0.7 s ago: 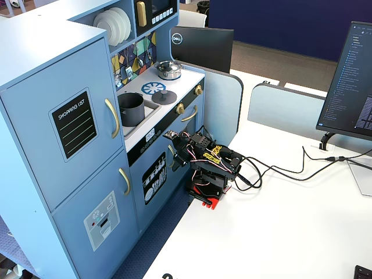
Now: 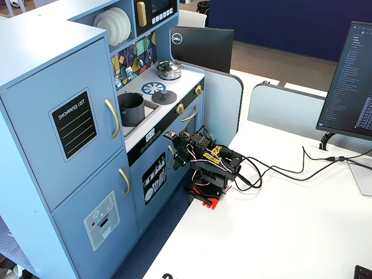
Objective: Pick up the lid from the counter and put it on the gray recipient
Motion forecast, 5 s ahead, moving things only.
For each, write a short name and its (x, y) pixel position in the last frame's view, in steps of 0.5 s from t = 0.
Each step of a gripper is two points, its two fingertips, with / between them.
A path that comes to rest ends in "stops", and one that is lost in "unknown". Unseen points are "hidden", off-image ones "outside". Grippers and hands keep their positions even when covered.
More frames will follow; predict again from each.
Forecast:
gray round lid: (164, 97) (164, 97) (164, 97) (164, 97) (164, 97) (164, 97) (164, 97) (165, 95) (158, 87) (135, 88) (130, 94)
black robot gripper: (173, 171)/(174, 169) (174, 147)/(176, 145) (170, 122)/(174, 121) (162, 102)/(169, 102) (158, 99)/(167, 96) (155, 95)/(165, 92) (156, 93)/(166, 91) (160, 90)/(165, 89) (153, 83)/(158, 80) (130, 85)/(134, 81) (125, 90)/(128, 87)

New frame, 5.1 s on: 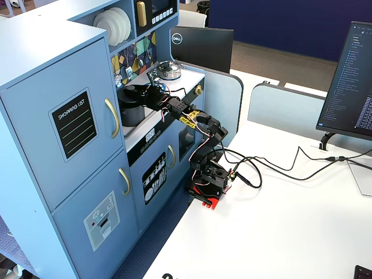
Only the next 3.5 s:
black robot gripper: (124, 91)/(127, 87) (122, 96)/(125, 92) (121, 98)/(127, 92) (119, 103)/(128, 92) (137, 111)/(145, 102) (157, 141)/(159, 138) (170, 167)/(171, 164) (174, 170)/(175, 169)

